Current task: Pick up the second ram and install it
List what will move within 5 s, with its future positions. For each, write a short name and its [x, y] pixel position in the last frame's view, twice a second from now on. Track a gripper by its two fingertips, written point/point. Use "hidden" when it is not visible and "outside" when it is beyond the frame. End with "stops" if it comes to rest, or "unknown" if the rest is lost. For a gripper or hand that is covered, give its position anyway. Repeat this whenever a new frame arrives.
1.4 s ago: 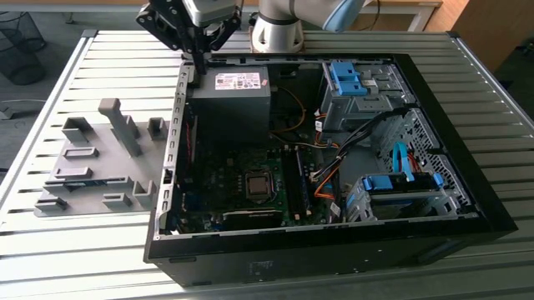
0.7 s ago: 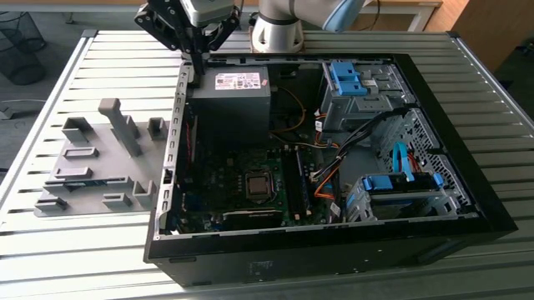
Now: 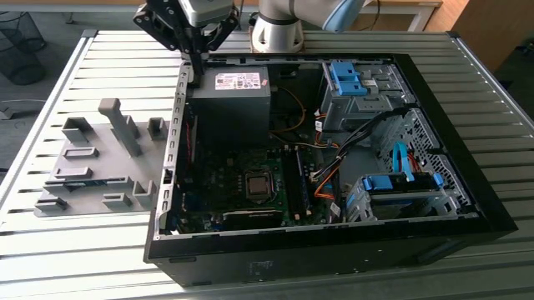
gripper: [202, 72]/[202, 72] [201, 72]/[201, 72] [200, 72]/[200, 72] [200, 72]/[199, 72] [199, 72]/[198, 72] [198, 72]/[198, 72] [197, 73]/[197, 73] [196, 73]/[195, 73] [191, 73]/[191, 73] [183, 73]/[182, 73] [175, 74]/[175, 74]

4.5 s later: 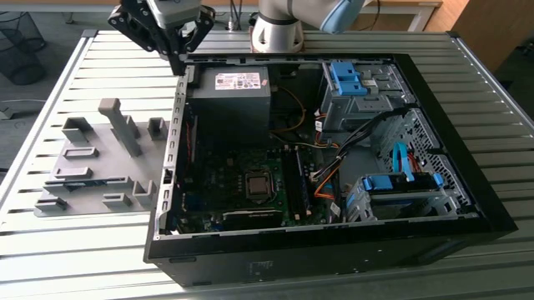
gripper: [183, 73]/[182, 73] [175, 74]/[175, 74] [166, 75]/[166, 75] [162, 80]/[162, 80] [158, 87]/[158, 87] [144, 90]/[143, 90] [128, 92]/[128, 92] [115, 95]/[115, 95] [110, 100]/[109, 100] [104, 105]/[104, 105] [97, 110]/[97, 110]

